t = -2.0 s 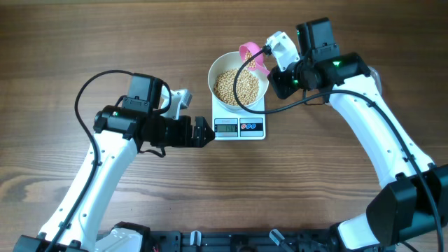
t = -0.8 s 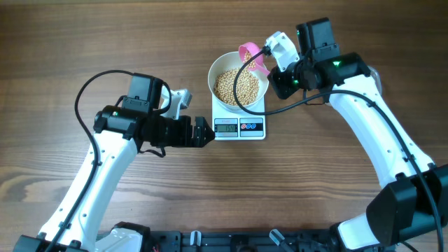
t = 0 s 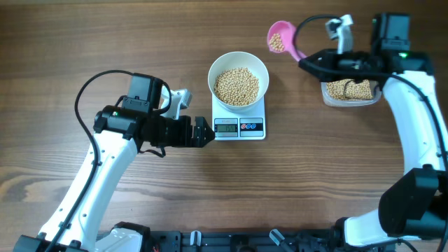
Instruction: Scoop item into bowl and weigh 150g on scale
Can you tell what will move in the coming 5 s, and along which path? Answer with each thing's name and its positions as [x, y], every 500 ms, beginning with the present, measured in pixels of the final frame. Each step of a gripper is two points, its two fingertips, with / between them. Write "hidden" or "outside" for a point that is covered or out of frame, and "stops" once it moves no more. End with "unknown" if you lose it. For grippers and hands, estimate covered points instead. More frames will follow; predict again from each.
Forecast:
pink measuring scoop: [287, 42] [327, 54] [367, 67] [377, 70] [379, 72] [367, 71] [303, 11] [244, 56] [241, 68] [245, 73] [247, 76]
robot's right gripper: [301, 63]/[301, 63] [348, 70]/[349, 70] [376, 87]/[376, 87] [381, 91]/[381, 91] [384, 94]/[385, 94] [369, 86]/[369, 86] [310, 35]/[310, 35] [262, 76]/[262, 76] [261, 83]/[261, 83] [264, 85]/[264, 85] [265, 89]/[265, 89]

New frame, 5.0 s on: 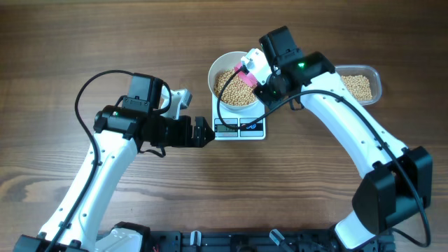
pink measuring scoop: [247, 76] [246, 76] [240, 83] [237, 87] [238, 85] [244, 73] [249, 61] [255, 54] [260, 47] [289, 52] [335, 64]
robot's right gripper: [265, 89]/[265, 89] [265, 90]/[265, 90] [257, 97]/[257, 96] [253, 102]/[253, 102] [249, 102]/[249, 102] [256, 86]/[256, 86] [269, 74]/[269, 74] [272, 70]/[272, 70] [272, 68]/[272, 68] [322, 57]/[322, 57] [362, 77]/[362, 77]

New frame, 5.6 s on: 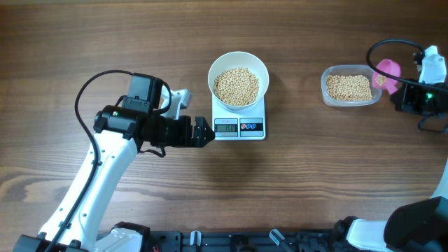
pink measuring scoop: [389, 79] [381, 74] [374, 69] [370, 70] [362, 82] [356, 97] stops
robot's right gripper: [394, 97]/[395, 97] [383, 88]/[383, 88] [380, 87]/[380, 87] [379, 87]/[379, 87] [364, 95]/[365, 95] [356, 97]/[370, 93] [350, 83]/[391, 76] [349, 96]/[390, 95] [357, 110]/[403, 111] [353, 136]/[398, 142] [356, 151]/[403, 159]

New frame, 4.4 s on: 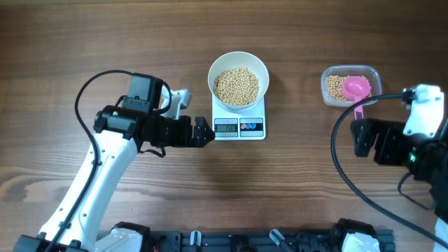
robot's right gripper: [352, 127]/[397, 131] [357, 149]/[404, 156] [360, 139]/[407, 146] [355, 121]/[403, 122] [319, 126]/[359, 117] [326, 127]/[367, 123] [328, 128]/[368, 127] stops

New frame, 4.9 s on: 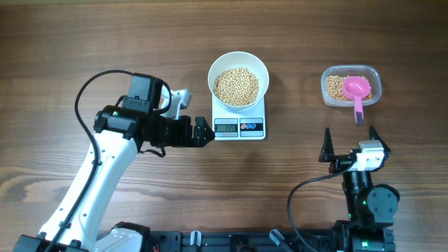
robot's left gripper: [185, 137]/[214, 136] [185, 137]/[214, 136] [185, 137]/[214, 136] [185, 135]/[213, 136] [156, 125]/[191, 133] [136, 135]/[173, 142] [123, 125]/[163, 132] [119, 127]/[158, 132] [119, 128]/[157, 132] [123, 132]/[160, 135] [115, 134]/[152, 133]

